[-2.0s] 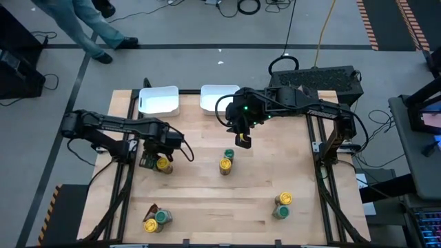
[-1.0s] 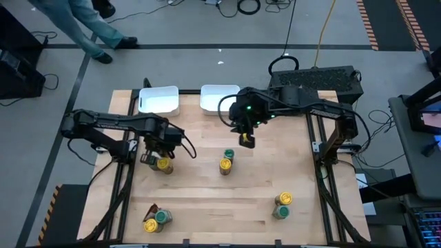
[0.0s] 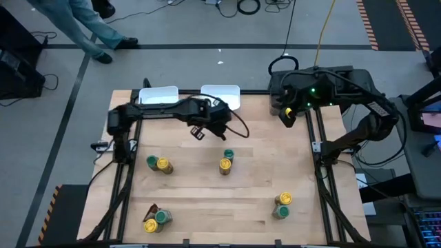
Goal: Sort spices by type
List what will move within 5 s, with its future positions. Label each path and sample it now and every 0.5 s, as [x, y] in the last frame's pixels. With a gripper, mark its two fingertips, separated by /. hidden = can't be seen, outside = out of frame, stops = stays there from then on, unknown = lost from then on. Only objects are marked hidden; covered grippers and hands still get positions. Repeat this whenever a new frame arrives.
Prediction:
brown spice packet: hidden hidden hidden [218, 132] [218, 132] hidden hidden hidden hidden [216, 125] [248, 99]
robot's left gripper: [214, 119]/[214, 119] [216, 125]/[215, 125] [219, 123]/[215, 128] [207, 115]/[205, 124] [179, 100]/[180, 110] [173, 104]/[174, 113] stops
robot's right gripper: [273, 106]/[276, 101] [270, 111]/[272, 107] [267, 114]/[270, 110] [258, 113]/[261, 109] [223, 122]/[226, 118] [211, 125]/[219, 119] [213, 131]/[220, 125] [214, 136]/[220, 131] [216, 135]/[218, 133] [219, 126]/[220, 125] [249, 94]/[250, 94]

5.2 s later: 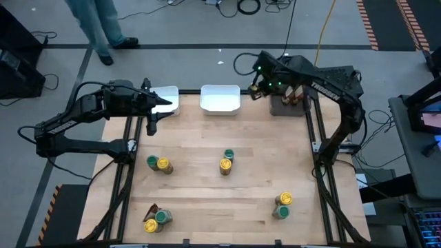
brown spice packet: [260, 89] [277, 90] [284, 93] [284, 95] stops
robot's right gripper: [262, 90]/[264, 90] [278, 92]/[279, 91] [283, 90]/[284, 90] [282, 92]/[283, 92] [282, 92]/[283, 92] [280, 92]/[285, 91] [280, 92]/[285, 92] [282, 92]/[283, 92] [288, 91]/[288, 91] [287, 91]/[287, 91] [281, 89]/[284, 89]

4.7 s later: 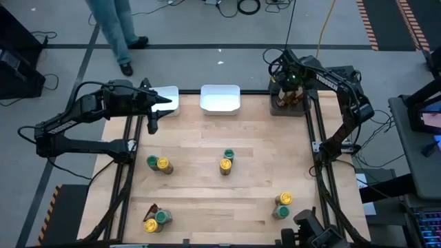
robot's left gripper: [173, 101]/[174, 110] [173, 101]/[174, 110] [173, 101]/[174, 110] [172, 102]/[174, 111] [172, 102]/[174, 111] [172, 102]/[174, 111] [171, 110]/[172, 119] [154, 157]/[154, 163] [152, 183]/[153, 191] [153, 201]/[155, 209] [151, 204]/[154, 212]
robot's right gripper: [285, 91]/[285, 91] [279, 91]/[284, 90] [281, 90]/[281, 90] [284, 88]/[284, 88] [285, 84]/[285, 84] [286, 80]/[286, 80] [264, 74]/[264, 74] [235, 111]/[235, 111] [230, 118]/[230, 118] [232, 120]/[232, 120] [232, 123]/[232, 123]

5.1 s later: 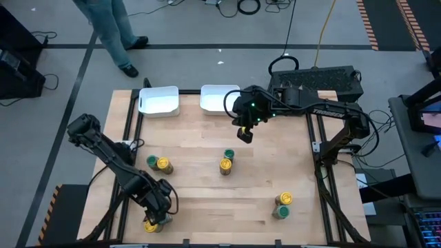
brown spice packet: [152, 213] [149, 211] [151, 204] [161, 189] [182, 158] [204, 130] stops
robot's left gripper: [151, 204]/[154, 212] [152, 207]/[155, 213] [149, 205]/[149, 205] [155, 185]/[155, 185] [185, 145]/[185, 145] [202, 126]/[202, 126] [204, 130]/[204, 130] [208, 129]/[205, 134] [205, 124]/[203, 133] [178, 107]/[179, 116] [170, 106]/[173, 115]
robot's right gripper: [233, 124]/[233, 124] [233, 125]/[233, 125] [233, 125]/[233, 125] [234, 122]/[234, 122] [245, 118]/[245, 118] [257, 117]/[257, 117] [257, 113]/[257, 113] [258, 111]/[258, 111] [255, 110]/[255, 110] [232, 113]/[232, 113] [206, 125]/[208, 123]

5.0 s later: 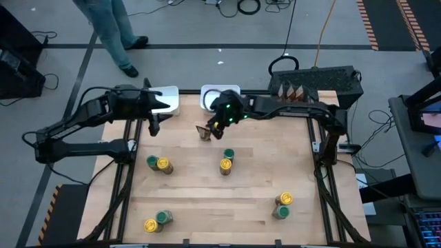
brown spice packet: [204, 133] [204, 133] hidden hidden [207, 118] [242, 96] [266, 91] [274, 90] [277, 91] stops
robot's right gripper: [206, 125]/[208, 123] [199, 132]/[203, 125] [200, 135]/[204, 129] [202, 133]/[202, 132] [205, 118]/[205, 118] [245, 87]/[245, 87] [268, 85]/[268, 85] [274, 84]/[274, 84] [280, 83]/[280, 83] stops

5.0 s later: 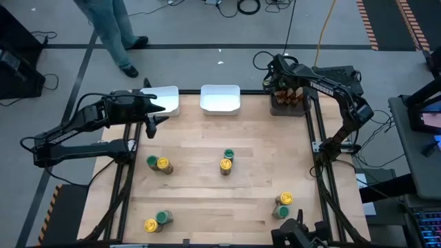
robot's right gripper: [279, 86]/[279, 86] [276, 88]/[276, 88] [276, 92]/[276, 92] [274, 90]/[274, 90] [276, 91]/[276, 91] [275, 93]/[275, 93] [274, 93]/[274, 93] [272, 93]/[276, 92] [273, 88]/[278, 87] [260, 78]/[266, 76] [237, 105]/[239, 99]

